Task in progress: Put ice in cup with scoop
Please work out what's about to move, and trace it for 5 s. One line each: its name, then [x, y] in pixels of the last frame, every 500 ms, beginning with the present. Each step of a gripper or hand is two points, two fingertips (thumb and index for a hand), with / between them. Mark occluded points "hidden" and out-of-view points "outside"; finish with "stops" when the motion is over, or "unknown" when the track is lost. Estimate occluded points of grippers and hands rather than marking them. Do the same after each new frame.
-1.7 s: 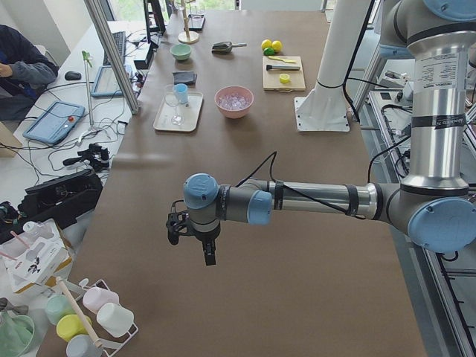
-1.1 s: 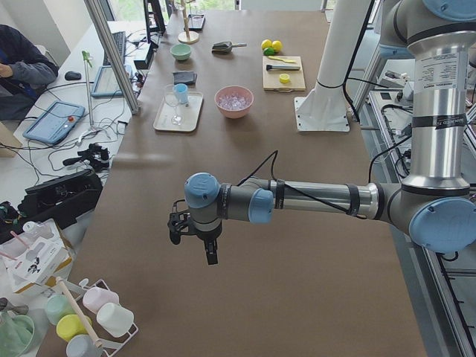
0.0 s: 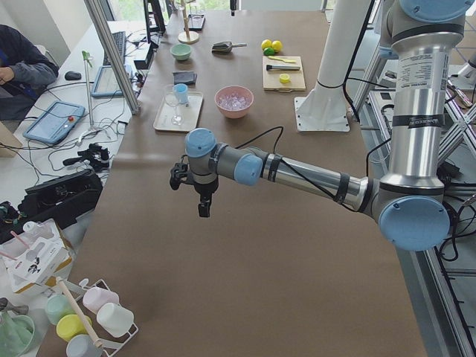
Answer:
metal scoop: [226, 47] [226, 47] [226, 47] [226, 47] [226, 47] [224, 43] [222, 39] [221, 36] [226, 40] [231, 46] [234, 55]
robot's left gripper: [206, 216]/[211, 194] [206, 170]/[216, 153] [219, 133]/[232, 120] [222, 112]/[237, 103] [220, 114]/[236, 107] [218, 119]/[235, 116] [219, 120]/[236, 118] [223, 120]/[239, 119] stops
robot's right gripper: [233, 17]/[235, 11] [234, 34]/[235, 28] [236, 42]/[237, 36] [238, 49]/[238, 42] [240, 51]/[240, 46] [241, 50]/[241, 48] [243, 43]/[243, 41] [236, 38]/[234, 37] [233, 36]/[230, 35] [238, 33]/[234, 33] [238, 37]/[234, 36]

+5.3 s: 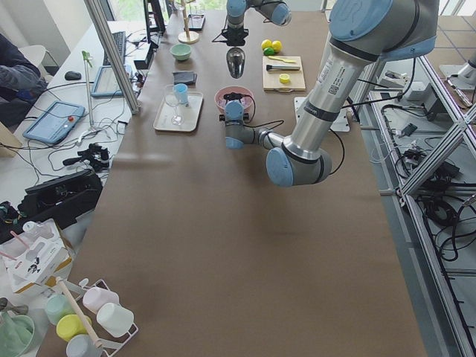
metal scoop: [236, 60] [236, 70] [236, 79] [237, 83] [237, 87] [237, 88] [236, 85] [236, 83] [236, 81] [237, 79] [237, 70]
robot's right gripper: [237, 42]/[233, 42] [236, 51]/[233, 52] [237, 57]/[233, 58] [235, 63]/[231, 63] [237, 71]/[234, 71] [240, 72]/[236, 72] [239, 75]/[236, 74] [240, 74]/[237, 73] [239, 77]/[236, 75] [241, 75]/[238, 74] [245, 71]/[241, 69]

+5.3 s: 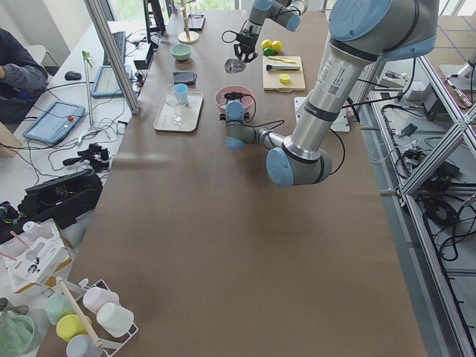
metal scoop: [237, 65] [222, 64] [207, 64] [195, 65] [194, 67] [195, 69] [193, 66] [191, 62] [205, 45] [217, 32] [221, 35]
human hand: [1, 68]/[4, 75] outside outside outside outside outside outside outside outside [17, 65]/[19, 69] [49, 70]/[58, 68]
robot's left gripper: [225, 118]/[242, 117] [222, 120]/[239, 119] [223, 122]/[241, 120] [215, 126]/[233, 121] [205, 145]/[222, 138] [194, 171]/[210, 161] [196, 222]/[207, 203] [206, 264]/[209, 237] [212, 277]/[212, 248] stops
robot's right gripper: [242, 68]/[239, 66] [235, 66]/[232, 65] [224, 63]/[222, 62] [215, 61]/[213, 60] [212, 61]/[210, 60] [215, 58]/[213, 56] [214, 55]/[212, 53] [212, 52]/[211, 51] [219, 38]/[218, 36] [238, 31]/[237, 29] [239, 38]/[238, 36]

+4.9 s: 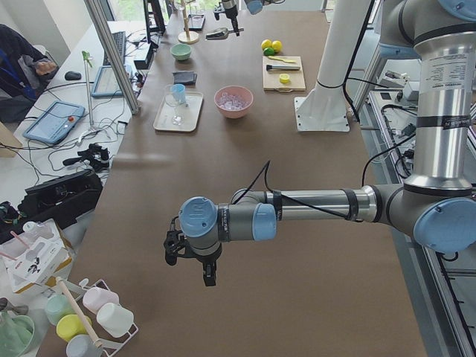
metal scoop: [221, 33] [222, 39] [224, 45] [224, 48] stops
human hand: [47, 69]/[56, 67] [56, 74]/[66, 70] [66, 79]/[77, 74] [67, 80]/[78, 74] [67, 80]/[78, 74] [67, 79]/[79, 74] [67, 79]/[79, 73] [67, 78]/[80, 73] [67, 78]/[80, 73] [82, 62]/[92, 57] [99, 42]/[107, 37]
robot's right gripper: [238, 36]/[238, 35] [239, 42]/[239, 40] [239, 49]/[239, 48] [240, 51]/[240, 49] [240, 52]/[240, 48] [233, 44]/[234, 38] [224, 19]/[224, 13] [225, 9]/[224, 3] [228, 6]/[227, 0] stops

